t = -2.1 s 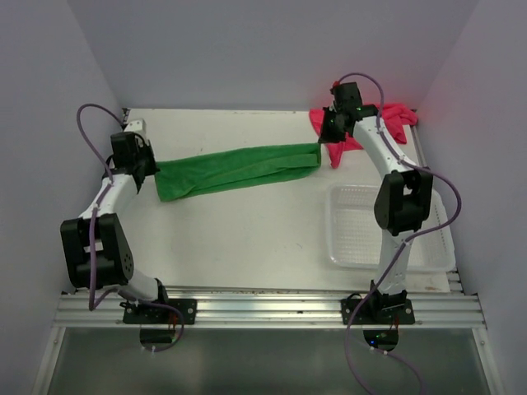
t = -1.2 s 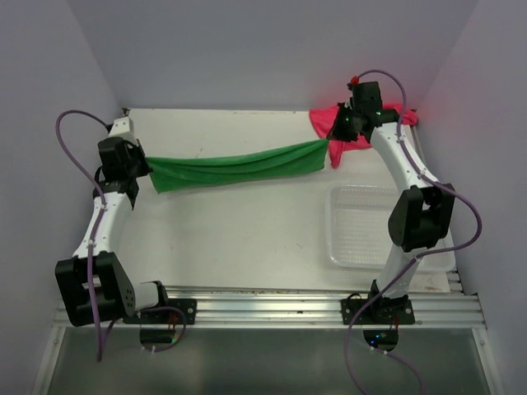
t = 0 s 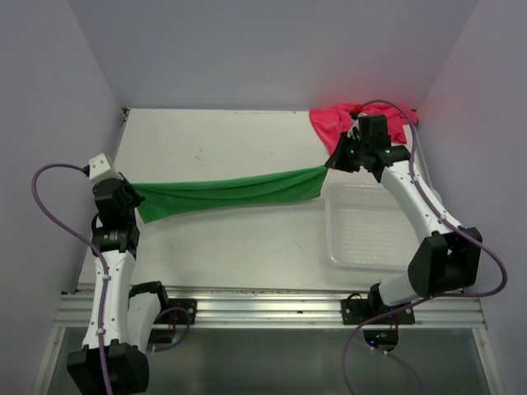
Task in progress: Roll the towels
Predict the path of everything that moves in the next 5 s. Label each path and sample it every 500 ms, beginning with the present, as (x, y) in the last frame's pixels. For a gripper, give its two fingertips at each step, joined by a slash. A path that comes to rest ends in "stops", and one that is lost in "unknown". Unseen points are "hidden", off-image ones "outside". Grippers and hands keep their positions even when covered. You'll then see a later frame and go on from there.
green towel: (230, 192) (230, 189) (226, 188) (234, 196) (230, 179) (229, 174) (229, 174) (229, 174) (242, 173) (269, 166) (256, 170)
robot's left gripper: (127, 186)/(127, 186) (132, 188)/(132, 188) (127, 181)/(127, 181) (135, 193)/(135, 193) (143, 170)/(143, 170) (142, 171)/(151, 165) (129, 158)/(148, 148) (146, 158)/(167, 150) (161, 157)/(184, 153) (175, 168)/(198, 167) (176, 172)/(200, 172)
robot's right gripper: (327, 164)/(327, 164) (321, 159)/(321, 159) (322, 167)/(322, 167) (321, 160)/(321, 160) (305, 147)/(305, 147) (297, 140)/(310, 145) (300, 154)/(312, 158) (298, 165)/(301, 166) (314, 161)/(314, 161) (328, 130)/(329, 130) (286, 135)/(286, 135)

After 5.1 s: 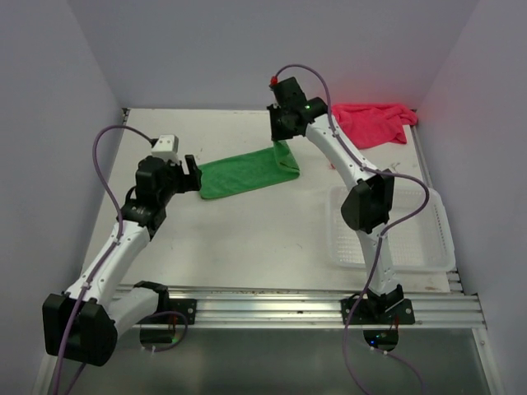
green towel: (252, 171) (246, 173) (243, 175) (239, 176) (237, 176) (235, 176) (233, 175) (232, 174) (232, 174) (232, 174) (233, 179)
robot's left gripper: (176, 171)/(200, 171) (177, 170)/(202, 171) (177, 172)/(203, 172) (178, 172)/(203, 173) (178, 173)/(204, 173) (179, 173)/(205, 173) (179, 173)/(204, 174) (190, 165)/(218, 168) (225, 128)/(250, 129) (242, 141)/(262, 139) (243, 144)/(263, 142)
robot's right gripper: (274, 138)/(275, 138) (241, 151)/(242, 151) (221, 159)/(222, 159) (214, 165)/(215, 165) (209, 168)/(210, 168) (203, 176)/(208, 177) (200, 176)/(207, 177) (260, 145)/(268, 147) (269, 161)/(279, 163) (269, 177)/(276, 179) (270, 190)/(271, 190)

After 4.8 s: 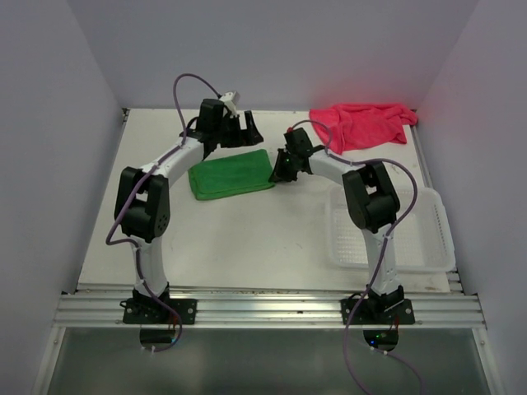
green towel: (231, 174) (235, 187) (236, 187) (237, 187) (238, 187) (241, 191) (242, 195) stops
robot's left gripper: (242, 141)/(263, 139) (251, 159)/(270, 160) (272, 169)/(287, 172) (273, 173)/(285, 174) (273, 173)/(281, 174) (277, 173)/(277, 173) (277, 174)/(277, 174) (277, 167)/(277, 167) (272, 169)/(272, 169) (270, 171)/(270, 171) (268, 172)/(268, 172)
robot's right gripper: (271, 181)/(272, 182) (271, 202)/(272, 202) (274, 201)/(275, 202) (274, 201)/(275, 202) (274, 201)/(275, 202) (280, 201)/(281, 201) (287, 202)/(288, 202) (283, 198)/(284, 198) (281, 197)/(282, 197) (278, 202)/(279, 202) (275, 204)/(275, 203)

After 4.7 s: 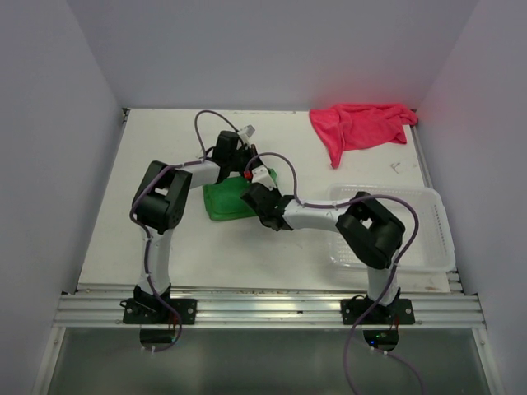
robot's left gripper: (269, 172)/(269, 172) (268, 172)/(268, 172) (266, 172)/(266, 172) (265, 171)/(265, 171) (265, 171)/(265, 171) (265, 172)/(265, 172) (265, 171)/(265, 171) (261, 169)/(264, 169) (252, 163)/(259, 162) (252, 160)/(259, 159) (254, 156)/(261, 155)
robot's right gripper: (277, 203)/(278, 203) (274, 204)/(275, 203) (272, 203)/(279, 201) (280, 200)/(290, 200) (278, 185)/(286, 186) (274, 194)/(281, 194) (271, 198)/(279, 198) (271, 198)/(276, 199) (270, 200)/(271, 200) stops

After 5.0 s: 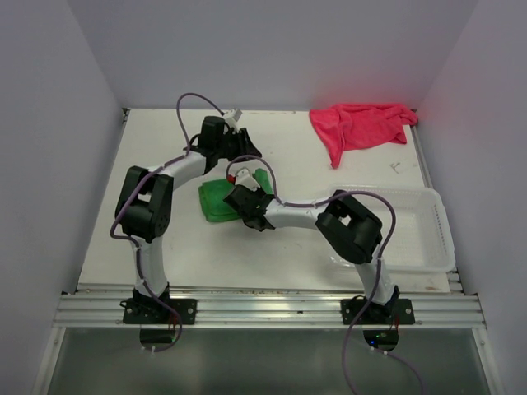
green towel: (236, 197) (237, 197) (238, 198) (238, 198) (238, 198) (238, 198) (237, 198) (236, 198) (239, 198) (249, 197) (247, 197)
robot's left gripper: (254, 156)/(261, 155) (254, 158)/(261, 157) (259, 163)/(263, 163) (259, 172)/(262, 172) (260, 172)/(262, 171) (260, 171)/(262, 171) (260, 171)/(262, 171) (259, 171)/(262, 170) (259, 165)/(262, 165) (259, 161)/(262, 161) (260, 160)/(263, 160)
robot's right gripper: (270, 199)/(271, 199) (268, 198)/(268, 197) (268, 198)/(268, 197) (269, 199)/(270, 198) (269, 197)/(277, 192) (274, 189)/(285, 189) (267, 199)/(278, 201) (270, 200)/(270, 200) (273, 199)/(274, 199) (283, 193)/(283, 192) (279, 197)/(280, 197)

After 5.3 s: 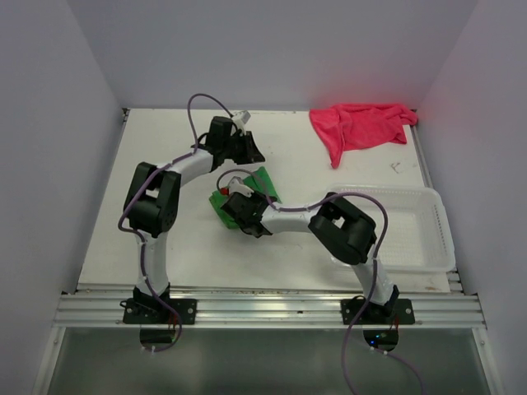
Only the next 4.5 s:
robot's left gripper: (262, 160)/(265, 159) (266, 173)/(269, 173) (263, 175)/(265, 175) (263, 179)/(264, 179) stops
robot's right gripper: (273, 198)/(273, 198) (270, 198)/(270, 198) (269, 199)/(270, 198) (269, 202)/(272, 198) (268, 199)/(277, 193) (274, 190)/(285, 188) (268, 193)/(276, 194) (268, 198)/(277, 199) (270, 200)/(279, 201) (269, 205)/(270, 204)

